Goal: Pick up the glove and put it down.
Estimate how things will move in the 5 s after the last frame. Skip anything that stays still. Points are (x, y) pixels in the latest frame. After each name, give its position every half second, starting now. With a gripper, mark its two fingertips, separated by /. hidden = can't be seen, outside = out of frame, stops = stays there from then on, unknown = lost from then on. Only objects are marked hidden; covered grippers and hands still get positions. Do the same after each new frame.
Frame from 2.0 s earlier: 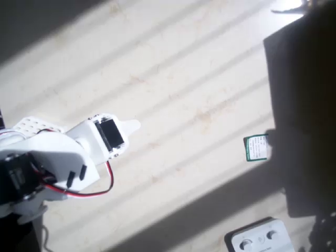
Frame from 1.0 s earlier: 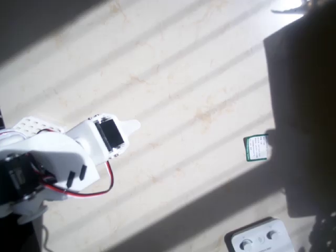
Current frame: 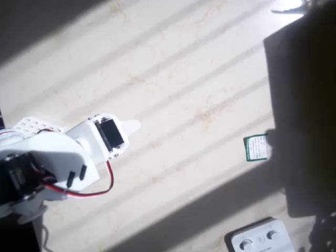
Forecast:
gripper: (133, 127)/(133, 127) (150, 124)/(150, 124) (198, 99)/(198, 99) outside outside outside outside outside outside outside (301, 26)/(304, 24)

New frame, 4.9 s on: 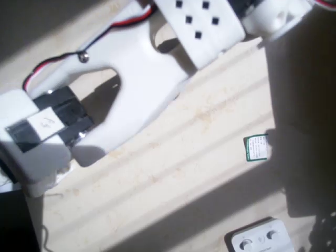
white knit glove: hidden (323, 102) (309, 157) (288, 153) (288, 152) (287, 150) hidden (287, 150) stops
gripper: outside (312, 137)/(315, 136) (292, 184)/(295, 183) (268, 174)/(270, 173) (257, 173)/(272, 170) (292, 191)/(321, 189) (290, 101)/(320, 85) (267, 82)/(289, 72) (260, 84)/(261, 83) (261, 83)/(262, 83) (282, 79)/(283, 78)

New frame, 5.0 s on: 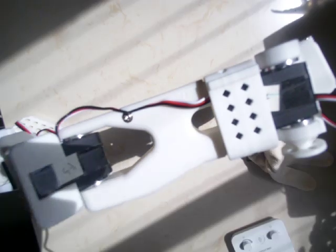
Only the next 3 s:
gripper: (282, 79)/(283, 78) (299, 88)/(300, 87) (212, 113)/(213, 113) (182, 119)/(183, 119) (178, 119)/(179, 119) (165, 122)/(165, 121) (137, 129)/(137, 129)

